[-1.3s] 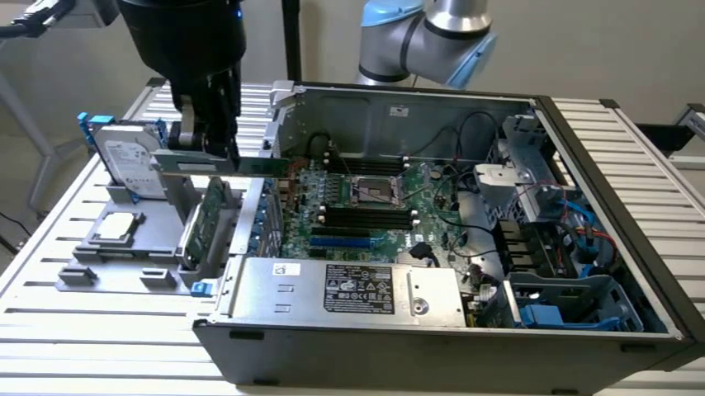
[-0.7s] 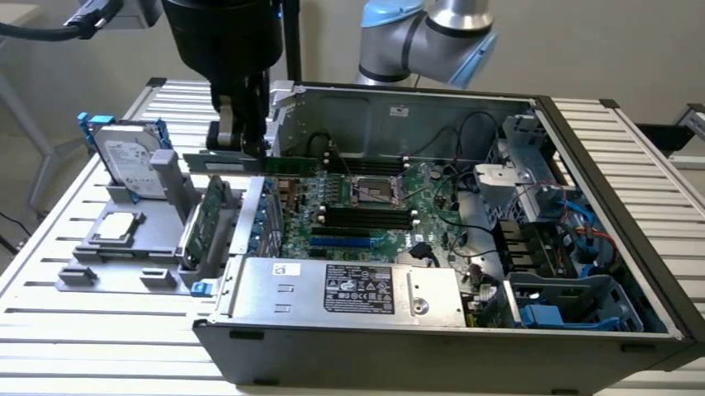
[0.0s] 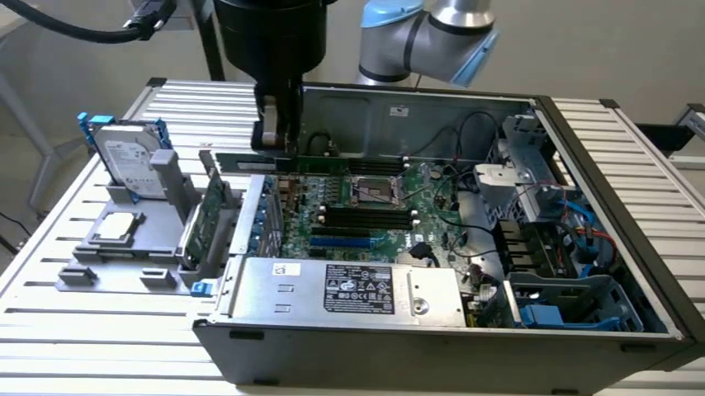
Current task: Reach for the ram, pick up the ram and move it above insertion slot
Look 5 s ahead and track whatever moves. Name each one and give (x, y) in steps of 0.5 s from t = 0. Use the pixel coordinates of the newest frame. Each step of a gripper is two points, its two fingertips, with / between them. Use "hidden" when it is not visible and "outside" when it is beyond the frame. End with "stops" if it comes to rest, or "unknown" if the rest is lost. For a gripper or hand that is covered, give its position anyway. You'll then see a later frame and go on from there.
green RAM stick: (283, 164) (305, 163) (327, 161) (341, 155) (351, 146) (356, 140) (361, 134) (365, 129) (370, 129) (374, 129) (378, 130)
gripper: (293, 165)/(293, 168) (315, 164)/(315, 167) (337, 163)/(337, 165) (353, 158)/(353, 160) (362, 150)/(362, 152) (366, 140)/(366, 143) (370, 133)/(370, 136) (374, 130)/(374, 132) (379, 130)/(380, 132) (385, 131)/(386, 133) (388, 131)/(388, 133)

